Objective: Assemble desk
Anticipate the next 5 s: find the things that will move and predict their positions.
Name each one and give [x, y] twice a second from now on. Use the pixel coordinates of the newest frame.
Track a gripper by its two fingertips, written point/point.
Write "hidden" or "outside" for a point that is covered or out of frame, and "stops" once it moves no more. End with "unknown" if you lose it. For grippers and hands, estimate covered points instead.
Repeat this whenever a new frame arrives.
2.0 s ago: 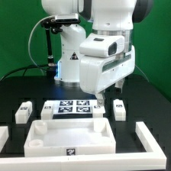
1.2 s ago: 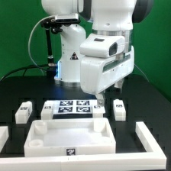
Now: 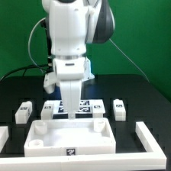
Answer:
white square tabletop: [70, 139] [70, 139] [71, 139] [71, 139] [83, 141] [96, 142] [101, 143] stops
gripper: [73, 116]/[71, 105] [70, 128]/[70, 118] [70, 124]/[70, 123] [70, 124]/[70, 123] [80, 127]/[80, 126] [97, 128]/[97, 127] [97, 131]/[96, 126] [98, 134]/[95, 123] [98, 133]/[96, 122] [104, 115]/[111, 105] [107, 115]/[122, 107]

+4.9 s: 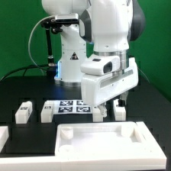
white table leg: [119, 110] [119, 110] [119, 110] [119, 110] [119, 110] [119, 110] [119, 110] [120, 110] [121, 103] [123, 94] [126, 86]
gripper: [107, 115]/[121, 107] [111, 112]/[133, 107] [112, 111]/[134, 107] [113, 110]/[135, 107] [113, 108]/[135, 106] [114, 112]/[136, 111] [112, 111]/[133, 109] [118, 111]/[127, 110] [118, 110]/[127, 109] [117, 81]/[127, 80] [121, 88]/[132, 86]

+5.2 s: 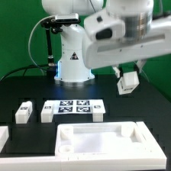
white table leg: [128, 83] [132, 91] [139, 94] [139, 106] [139, 115] [138, 121] [138, 124] [139, 125] stops
gripper: [122, 77]/[134, 74] [124, 77]/[137, 75] [130, 74]/[143, 72] [131, 85]/[144, 83] [129, 95]/[141, 93] [129, 100]/[142, 98] [130, 106]/[142, 104] [132, 108]/[147, 105] [125, 108]/[153, 104] [125, 109]/[154, 105] [125, 116]/[155, 110]

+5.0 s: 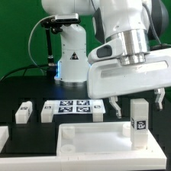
gripper: [125, 116]/[155, 110] [123, 117]/[153, 111] [132, 115]/[146, 113] [129, 114]/[141, 115] [134, 113]/[141, 116] [131, 113]/[160, 115] [129, 115]/[159, 112] [133, 117]/[154, 114] [135, 116]/[149, 117] [139, 114]/[147, 119] [135, 113]/[156, 119]

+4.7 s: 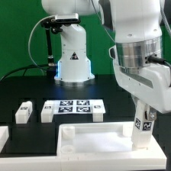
gripper: [142, 113]/[150, 118] [137, 112]/[165, 116] [131, 116]/[162, 115] [126, 118]/[156, 114] [133, 117]/[147, 117] [136, 116]/[145, 119] [139, 115]/[144, 119] [134, 113]/[161, 116] [130, 116]/[161, 114] [136, 116]/[150, 116] [138, 114]/[148, 118]

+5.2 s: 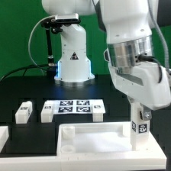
white table leg: [140, 126] [141, 126] [141, 126] [141, 126] [138, 126] [136, 126] stops
gripper: [139, 114]/[145, 118] [137, 114]/[149, 120] [130, 115]/[157, 117] [124, 121]/[155, 118] [131, 120]/[146, 119] [128, 120]/[142, 120] [123, 119]/[148, 120] [123, 95]/[155, 94] [123, 96]/[154, 94] [108, 101]/[136, 100] [107, 105]/[133, 101]

